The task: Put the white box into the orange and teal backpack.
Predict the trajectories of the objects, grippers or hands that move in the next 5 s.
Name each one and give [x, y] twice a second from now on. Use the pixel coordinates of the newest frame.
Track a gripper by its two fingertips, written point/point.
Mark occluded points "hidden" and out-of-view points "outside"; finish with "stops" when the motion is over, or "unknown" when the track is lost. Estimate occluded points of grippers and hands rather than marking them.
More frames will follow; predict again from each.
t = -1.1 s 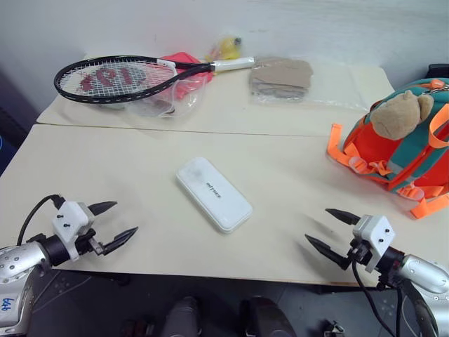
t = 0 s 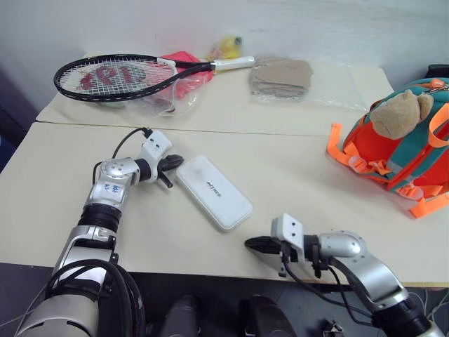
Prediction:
white rectangular box: [214, 194] [218, 197] [219, 203] [221, 207] [215, 198] [209, 189] [200, 183] [193, 178] [159, 150] [134, 140] [137, 139]
orange and teal backpack: [407, 143] [407, 143] [407, 143] [407, 143] [407, 143] [407, 143] [406, 142] [403, 137] [370, 136] [272, 162] [271, 159]
tan plush zipper charm: [401, 114] [401, 114] [401, 114] [401, 114] [401, 114] [401, 114] [400, 114] [387, 108] [325, 109] [230, 169] [232, 169]
left gripper: [184, 161]/[182, 158] [181, 178]/[179, 178] [175, 197]/[172, 198] [175, 207]/[172, 210] [183, 201]/[180, 205] [191, 195]/[188, 201] [190, 193]/[188, 200] [184, 191]/[181, 197] [154, 162]/[154, 170] [130, 153]/[132, 161] [131, 157]/[132, 162]
right gripper: [244, 244]/[246, 242] [251, 227]/[252, 225] [265, 215]/[267, 213] [274, 206]/[276, 204] [308, 211]/[316, 206] [342, 216]/[357, 209] [383, 206]/[411, 199] [364, 146]/[388, 143] [312, 147]/[318, 143] [252, 207]/[254, 201] [253, 201]/[256, 196]

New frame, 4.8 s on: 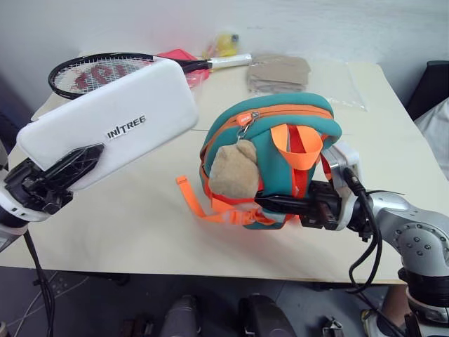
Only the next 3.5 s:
white rectangular box: [109, 125] [180, 161] hidden hidden hidden hidden hidden hidden
orange and teal backpack: [267, 159] [276, 159] [280, 160] [271, 156] [262, 152] [257, 154] [264, 152] [269, 157]
tan plush zipper charm: [234, 169] [229, 168] [227, 168] [226, 164] [229, 157] [162, 142] [191, 191] [190, 184]
left gripper: [105, 144]/[108, 154] [170, 176]/[168, 176] [250, 152]/[247, 146] [237, 177]/[229, 147] [239, 190]/[223, 142] [169, 161]/[158, 147] [196, 204]/[187, 187] [127, 246]/[116, 216]
right gripper: [254, 200]/[257, 194] [250, 203]/[254, 198] [250, 206]/[253, 201] [246, 197]/[250, 193] [243, 191]/[247, 187] [239, 190]/[241, 185] [239, 188]/[243, 183] [310, 215]/[319, 180]

